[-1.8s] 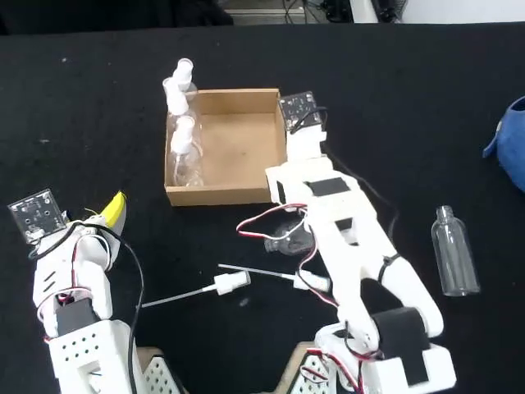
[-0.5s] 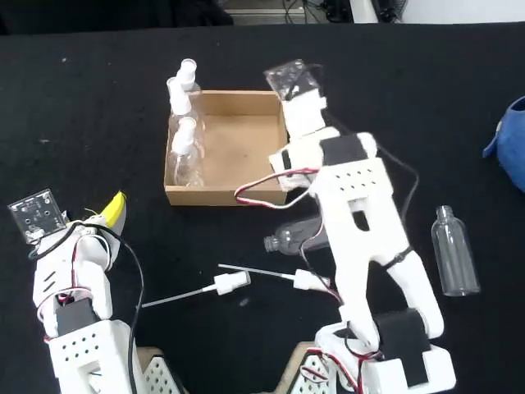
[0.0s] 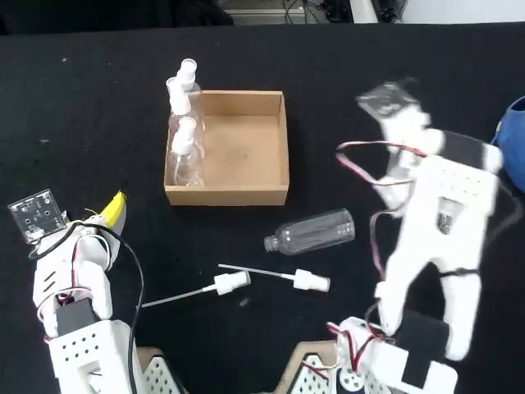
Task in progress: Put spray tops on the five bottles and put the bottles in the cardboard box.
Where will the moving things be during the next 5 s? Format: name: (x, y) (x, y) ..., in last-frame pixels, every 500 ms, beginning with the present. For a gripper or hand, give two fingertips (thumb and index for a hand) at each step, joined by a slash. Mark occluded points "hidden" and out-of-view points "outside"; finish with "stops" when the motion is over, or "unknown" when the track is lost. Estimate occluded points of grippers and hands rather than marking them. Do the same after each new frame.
clear plastic bottle: (454, 253) (454, 253) hidden hidden hidden (457, 210) (432, 209) (408, 207) (401, 210) (399, 215) (399, 215)
left gripper: (118, 194)/(122, 192) (118, 194)/(122, 192) (118, 194)/(122, 192) (118, 194)/(122, 192) (118, 194)/(122, 192) (118, 194)/(122, 192) (153, 239)/(157, 241) (187, 285)/(192, 290) (216, 300)/(226, 322) (227, 283)/(241, 309) (224, 280)/(237, 309)
right gripper: (390, 174)/(408, 176) (439, 215)/(471, 222) (438, 229)/(474, 234) (437, 244)/(477, 246) (440, 228)/(476, 233) (441, 200)/(477, 206) (418, 195)/(453, 205) (394, 189)/(429, 205) (389, 189)/(422, 209) (387, 194)/(420, 213) (387, 194)/(420, 214)

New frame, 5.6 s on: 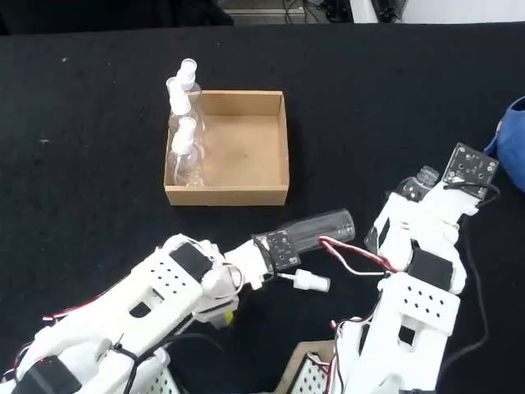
clear plastic bottle: (399, 214) (399, 214) (399, 214) (399, 214) (399, 215) (399, 216) (398, 217) (396, 216) (388, 208) (390, 175) (361, 150)
white spray top: (212, 288) (211, 293) (209, 299) (209, 302) hidden hidden hidden hidden hidden hidden (80, 87)
left gripper: (217, 286)/(230, 322) (224, 286)/(237, 312) (227, 286)/(236, 301) (222, 285)/(231, 298) (191, 265)/(201, 276) (101, 244)/(115, 249) (51, 264)/(65, 265) (51, 262)/(65, 263) (41, 225)/(57, 227) (48, 130)/(72, 129) (65, 52)/(97, 50)
right gripper: (387, 193)/(421, 213) (387, 193)/(421, 213) (387, 193)/(421, 213) (387, 193)/(421, 213) (387, 193)/(421, 213) (386, 195)/(420, 214) (386, 195)/(419, 215) (384, 195)/(418, 214) (376, 187)/(411, 204) (374, 159)/(412, 169) (340, 137)/(382, 140)

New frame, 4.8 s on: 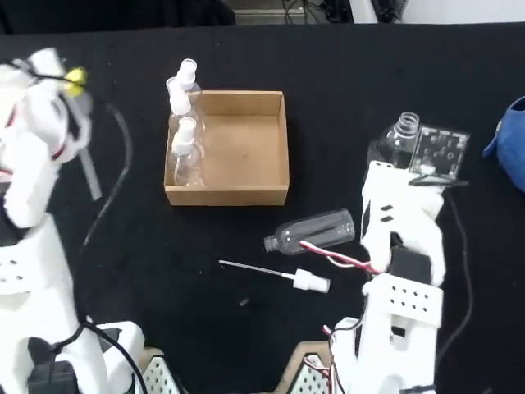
clear plastic bottle: (391, 156) (316, 141) (283, 138) (279, 153) (277, 160) stops
white spray top: (66, 104) (103, 62) (157, 52) (219, 72) (253, 68) (257, 58) (254, 56) (269, 64) (284, 72) (280, 62) (284, 88)
left gripper: (52, 72)/(81, 70) (84, 22)/(121, 21) (139, 9)/(180, 12) (209, 35)/(248, 43) (245, 33)/(283, 42) (246, 24)/(286, 33) (239, 24)/(281, 32) (255, 32)/(298, 41) (271, 40)/(314, 49) (262, 32)/(308, 41) (274, 60)/(312, 71)
right gripper: (372, 142)/(413, 149) (292, 130)/(336, 127) (257, 129)/(304, 123) (254, 144)/(300, 137) (253, 152)/(298, 144) stops

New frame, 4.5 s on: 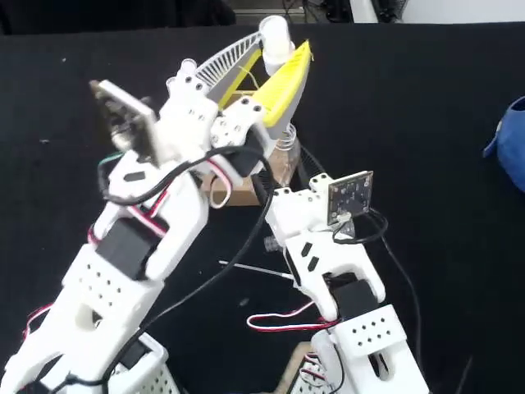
clear plastic bottle: (277, 160) (277, 160) (307, 160) (356, 159) (406, 158) (395, 141) (344, 113) (293, 85) (289, 82) (286, 80) (286, 72)
white spray top: (280, 62) (284, 88) (318, 103) (371, 111) (424, 118) (412, 105) (357, 77) (303, 49) (299, 48) (297, 45) (294, 34)
left gripper: (262, 32)/(308, 41) (274, 60)/(312, 71) (240, 70)/(296, 89) (176, 68)/(265, 100) (112, 66)/(234, 110) (66, 57)/(180, 91) (33, 43)/(112, 53) (0, 29)/(43, 15) outside outside outside
right gripper: (253, 152)/(298, 144) (253, 152)/(298, 144) (284, 148)/(329, 144) (335, 140)/(380, 144) (386, 133)/(431, 143) (377, 115)/(421, 125) (327, 88)/(369, 95) (276, 62)/(317, 66) (272, 60)/(313, 63) (270, 58)/(310, 61) (267, 54)/(308, 55)
human hand: outside outside outside outside outside outside outside (262, 392)/(255, 389) (256, 392)/(248, 375) (252, 387)/(244, 362) (257, 382)/(252, 361)

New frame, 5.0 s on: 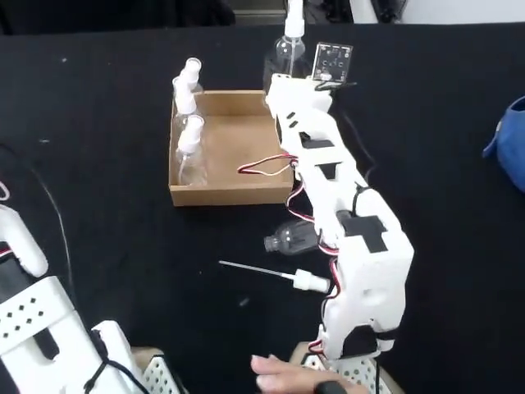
clear plastic bottle: (286, 72) (386, 82) (445, 113) (472, 152) (471, 163) (472, 169) (475, 170) (476, 173) stops
white spray top: (294, 34) (402, 47) (464, 81) (490, 122) (489, 137) (490, 144) (493, 146) (495, 150) stops
right gripper: (267, 54)/(308, 55) (372, 59)/(409, 70) (432, 87)/(470, 104) (458, 125)/(496, 145) (458, 136)/(496, 157) (459, 142)/(497, 164) (460, 144)/(498, 166) (466, 143)/(509, 173) (473, 140)/(522, 181) (473, 140)/(517, 176) (473, 140)/(511, 172)

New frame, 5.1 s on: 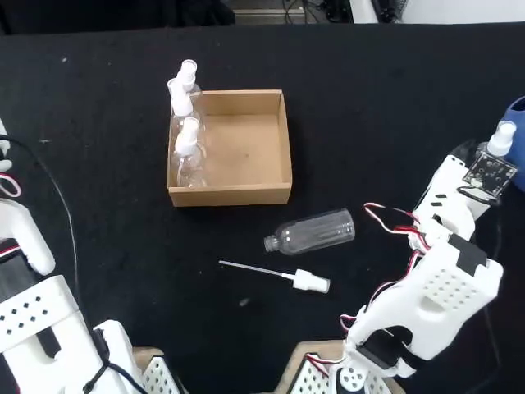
clear plastic bottle: (477, 174) (480, 175) (479, 175) (480, 165) (478, 145) (344, 90) (286, 90) (275, 98) (271, 105) stops
white spray top: (493, 152) (497, 153) (496, 154) (496, 145) (493, 123) (353, 64) (299, 67) (281, 73) (277, 81) (285, 83) (293, 85)
right gripper: (472, 140)/(510, 172) (483, 130)/(519, 170) (478, 135)/(515, 170) (478, 126)/(513, 153) (471, 108)/(507, 128) (325, 66)/(366, 71) (276, 60)/(317, 67) (259, 69)/(299, 70) (256, 76)/(297, 77) (259, 77)/(302, 80) (262, 79)/(307, 82)

